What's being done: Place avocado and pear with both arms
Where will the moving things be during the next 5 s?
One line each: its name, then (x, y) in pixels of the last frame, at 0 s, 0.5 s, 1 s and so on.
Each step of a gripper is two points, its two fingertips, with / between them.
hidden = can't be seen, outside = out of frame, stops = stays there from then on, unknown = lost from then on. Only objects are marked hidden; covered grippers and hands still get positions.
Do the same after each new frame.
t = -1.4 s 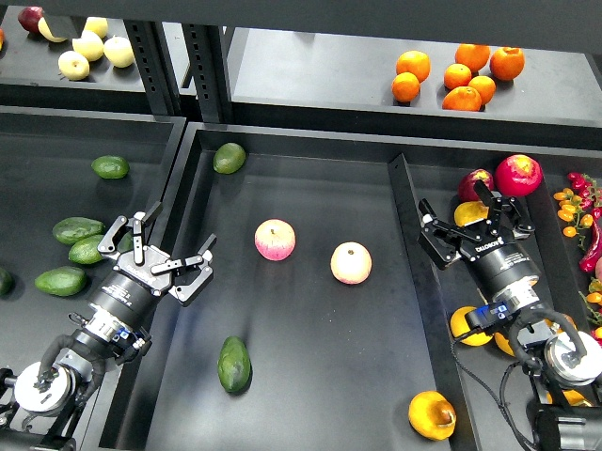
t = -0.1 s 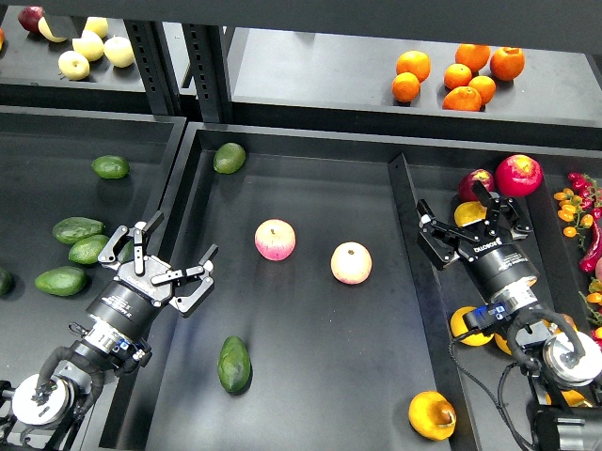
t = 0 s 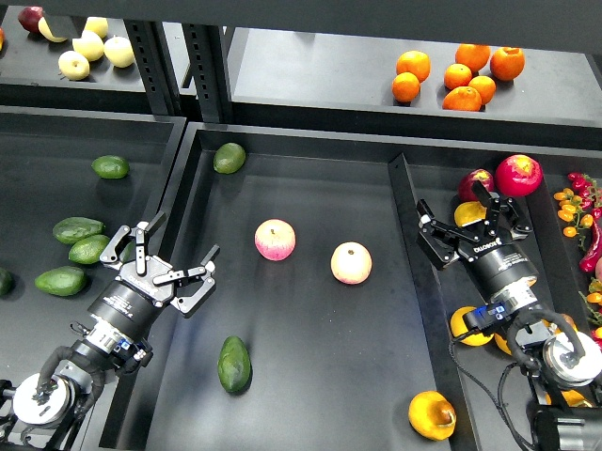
robot's left gripper: (178, 221)/(225, 253) (194, 210)/(239, 246) (205, 186)/(216, 245) (249, 213)/(218, 257) (232, 250)/(183, 264) (241, 298)/(191, 297) (252, 335)/(203, 330) (244, 349)/(195, 346) (245, 348)/(196, 347) (247, 350)/(199, 350) (242, 355)/(196, 356)
robot's right gripper: (474, 195)/(425, 209) (473, 195)/(424, 208) (479, 174)/(429, 187) (493, 166)/(443, 176) (496, 164)/(446, 173) stops

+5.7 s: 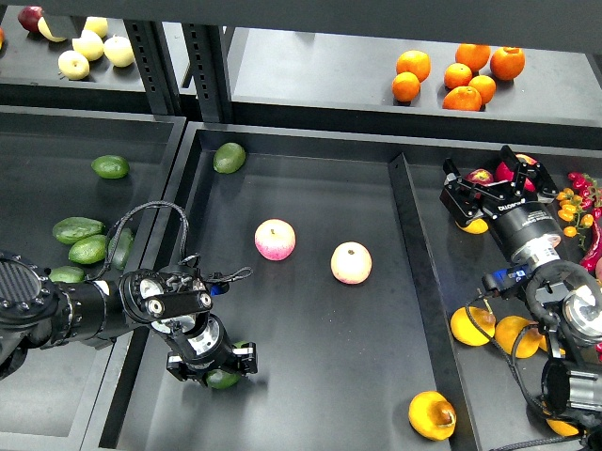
dark green avocado: (229, 366) (257, 347) (244, 303) (211, 297) (72, 274) (70, 295) (71, 318) (71, 326) stops
robot's left gripper: (224, 379)/(219, 380) (257, 352)/(254, 353) (218, 283)/(214, 286) (112, 247)/(106, 252) (75, 276)/(69, 283) (76, 309)/(67, 320) (78, 320)/(61, 342) (74, 316)/(43, 350) (73, 282)/(40, 325) (69, 177)/(63, 227) (131, 139)/(154, 188)
robot's right gripper: (502, 162)/(451, 171) (502, 162)/(451, 171) (497, 165)/(446, 175) (493, 170)/(443, 180) (490, 171)/(440, 182) (487, 172)/(437, 183) (484, 172)/(435, 183) (484, 172)/(435, 183) (484, 172)/(434, 184) (478, 188)/(429, 201) (453, 205)/(406, 222)

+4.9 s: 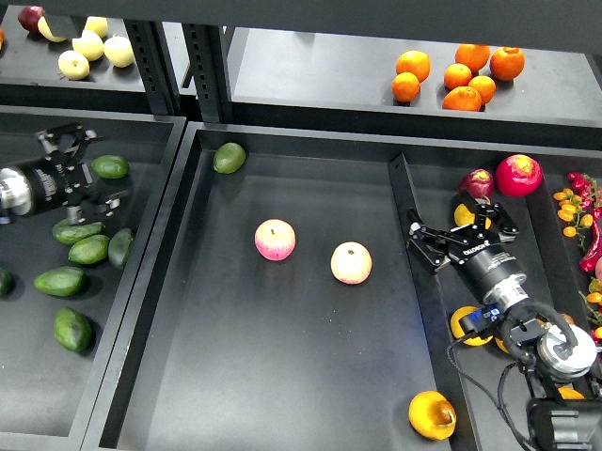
yellow pear: (432, 415) (432, 415) (432, 415) (432, 415) (432, 415) (432, 415) (432, 415) (432, 416) (432, 415) (455, 348) (500, 376)
robot's left gripper: (115, 145)/(133, 195) (179, 158)/(215, 196) (179, 160)/(223, 192) (166, 177)/(210, 207) (168, 190)/(211, 220) (169, 192)/(212, 222) (168, 190)/(212, 221) (167, 190)/(211, 220) (166, 192)/(209, 222) stops
robot's right gripper: (459, 205)/(412, 220) (471, 210)/(430, 244) (463, 203)/(449, 259) (451, 241)/(470, 291) (438, 312)/(475, 350) (430, 354)/(472, 385) (424, 380)/(462, 407) (432, 392)/(461, 414) (434, 394)/(443, 403) (441, 320)/(448, 331) (535, 381)/(543, 394)

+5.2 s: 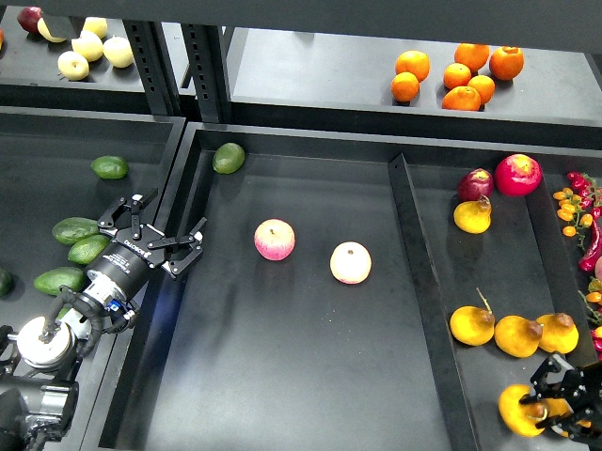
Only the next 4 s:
yellow pear: (523, 410) (511, 416) stops
robot's left gripper: (168, 197)/(211, 227) (167, 198)/(211, 228) (166, 201)/(210, 230) (167, 204)/(210, 233) (171, 206)/(213, 236) (190, 201)/(232, 235) (190, 202)/(231, 236) (183, 234)/(226, 265) (205, 203)/(251, 241)
robot's right gripper: (535, 396)/(543, 409) (521, 393)/(536, 418) (520, 371)/(550, 422) outside (547, 164)/(534, 221) (524, 132)/(483, 180) (486, 187)/(439, 214) (463, 241)/(417, 256) (460, 222)/(411, 241)

